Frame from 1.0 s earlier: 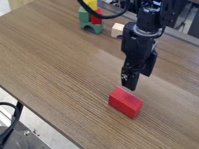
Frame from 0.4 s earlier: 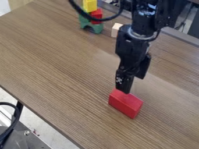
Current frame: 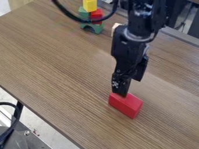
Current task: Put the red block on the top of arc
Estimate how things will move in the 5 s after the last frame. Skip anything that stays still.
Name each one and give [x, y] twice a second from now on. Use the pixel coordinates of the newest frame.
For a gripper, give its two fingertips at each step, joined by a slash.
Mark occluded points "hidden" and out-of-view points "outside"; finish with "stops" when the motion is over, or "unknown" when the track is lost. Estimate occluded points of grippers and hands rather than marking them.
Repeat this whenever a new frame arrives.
red rectangular block: [126, 103] [126, 103] [125, 101] [145, 68] [142, 48] [127, 25] [124, 20] [126, 20] [125, 20] [124, 20] [123, 21]
black robot gripper: [121, 95]/[136, 80] [126, 117]/[142, 101] [131, 119]/[142, 106] [151, 84]/[162, 72] [153, 61]/[157, 50] [137, 36]/[140, 26] [134, 30]/[137, 21] [134, 30]/[138, 21] [133, 30]/[138, 21] [131, 30]/[135, 21] [130, 31]/[135, 23]

